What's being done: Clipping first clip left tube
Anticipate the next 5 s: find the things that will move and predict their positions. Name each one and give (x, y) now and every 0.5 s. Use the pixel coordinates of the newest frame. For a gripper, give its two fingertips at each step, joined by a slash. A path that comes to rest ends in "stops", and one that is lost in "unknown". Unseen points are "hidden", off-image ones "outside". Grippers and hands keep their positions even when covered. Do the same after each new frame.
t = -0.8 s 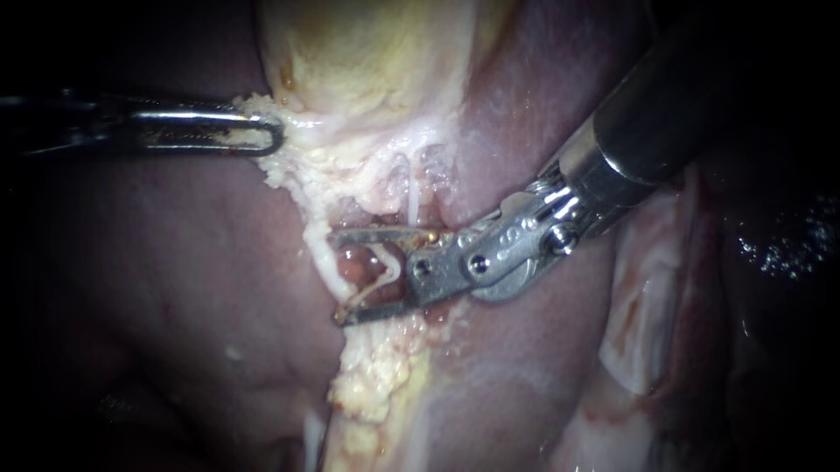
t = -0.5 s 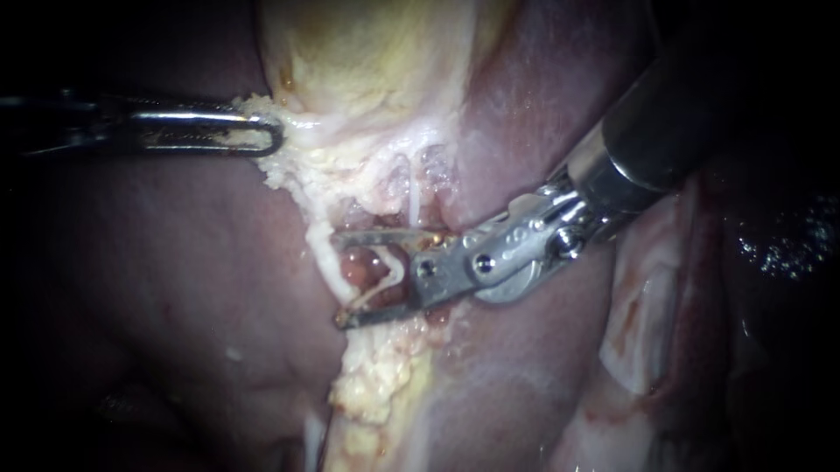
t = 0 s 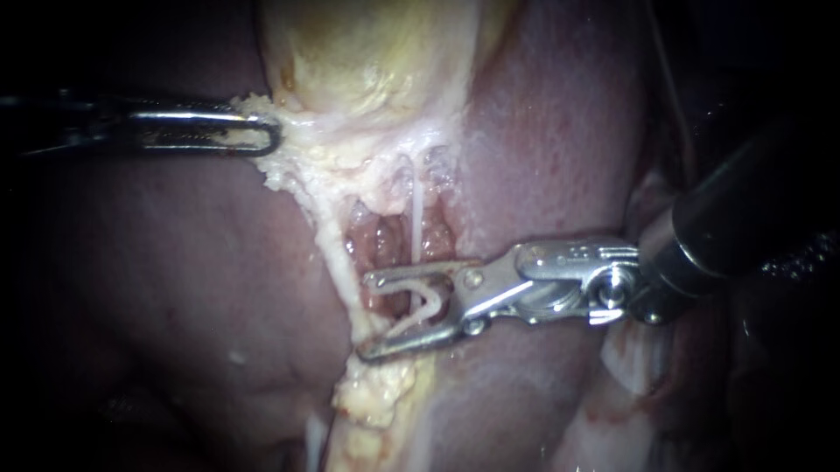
white surgical clip: (404, 308) (383, 306) (363, 310) (344, 338) (320, 335) (318, 336) (321, 309) (324, 274) (332, 337) (330, 366) (327, 368)
thick white tube (cystic duct): (341, 269) (337, 269) (333, 270) (331, 275) (323, 275) (323, 276) (329, 269) (336, 260) (327, 276) (321, 286) (321, 288)
right gripper: (365, 279)/(358, 354) (349, 280)/(338, 350) (330, 287)/(319, 353) (301, 318)/(306, 378) (276, 315)/(279, 371) (273, 316)/(274, 372) (274, 286)/(274, 348) (275, 248)/(274, 317) (285, 311)/(287, 379) (282, 342)/(287, 407) (280, 353)/(284, 401)

